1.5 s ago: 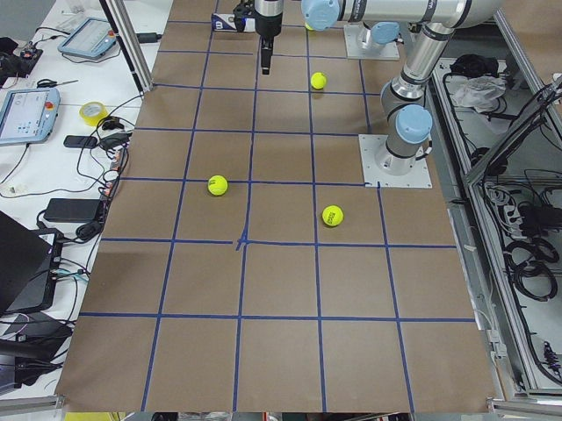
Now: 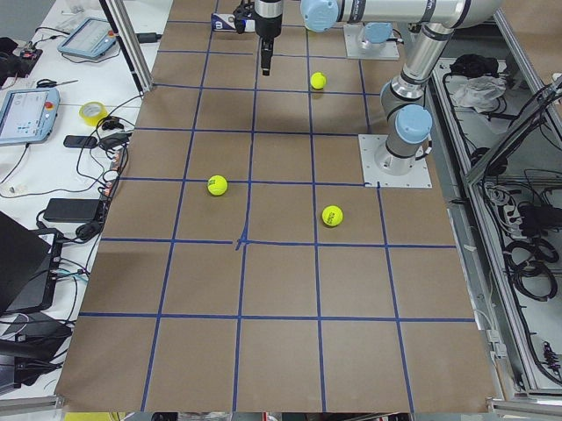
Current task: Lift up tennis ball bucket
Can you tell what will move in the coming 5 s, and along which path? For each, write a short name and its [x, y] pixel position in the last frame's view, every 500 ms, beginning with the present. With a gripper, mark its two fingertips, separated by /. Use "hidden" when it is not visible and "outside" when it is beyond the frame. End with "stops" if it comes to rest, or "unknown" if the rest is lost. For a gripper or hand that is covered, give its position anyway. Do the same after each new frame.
white and blue tennis ball can: [234, 23] [234, 23] [234, 23] [234, 23] [234, 23] [234, 23] [233, 23] [231, 24] [229, 24] [230, 40] [230, 57]
robot's right gripper: outside [233, 7]/outside [230, 19]/[231, 9] [231, 27]/[232, 17] [233, 32]/[234, 22] [234, 33]/[235, 23] [234, 34]/[235, 24] [233, 33]/[234, 26] [231, 35]/[229, 27] [235, 52]/[227, 45] [238, 64]/[224, 59]

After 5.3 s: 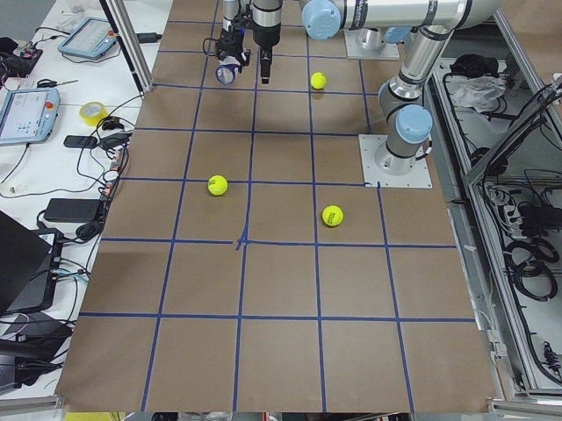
white and blue tennis ball can: [230, 68] [241, 85] [248, 98] stops
robot's left gripper: [265, 84]/[266, 66] [265, 88]/[264, 69] [265, 89]/[264, 70] [265, 90]/[264, 70] [265, 90]/[265, 70] [265, 90]/[264, 70] [265, 89]/[265, 70] [264, 91]/[264, 71] [260, 101]/[260, 80] [250, 107]/[251, 84] [248, 117]/[248, 95]
robot's right gripper: [241, 74]/[226, 70] [252, 91]/[236, 90] [257, 102]/[241, 101] [257, 104]/[241, 103] [259, 104]/[239, 104] [258, 100]/[238, 99] [254, 78]/[233, 74] [258, 32]/[237, 26] outside outside outside

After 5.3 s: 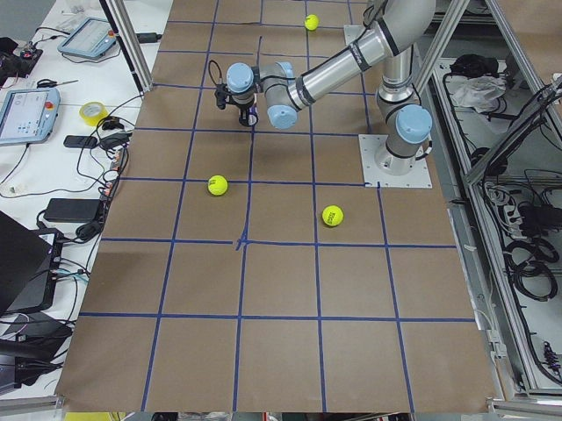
white and blue tennis ball can: [248, 102] [248, 102] [248, 102] [248, 101] [240, 97] [233, 93] stops
robot's left gripper: [247, 121]/[247, 99] [247, 122]/[246, 100] [249, 119]/[248, 98] [250, 115]/[249, 100] [246, 104]/[245, 101] [232, 89]/[232, 88] [225, 80]/[225, 80] [228, 82]/[228, 82] [230, 78]/[230, 78] [231, 78]/[233, 68] [233, 70]/[237, 54]

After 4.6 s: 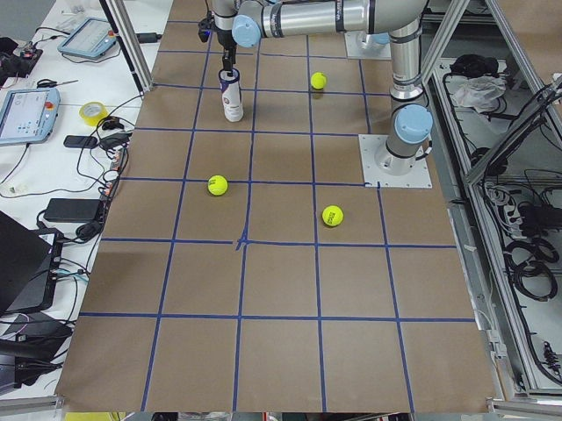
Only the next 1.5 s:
robot's left gripper: [231, 77]/[233, 66] [233, 68]/[237, 52] [236, 67]/[239, 50] [247, 76]/[249, 57]

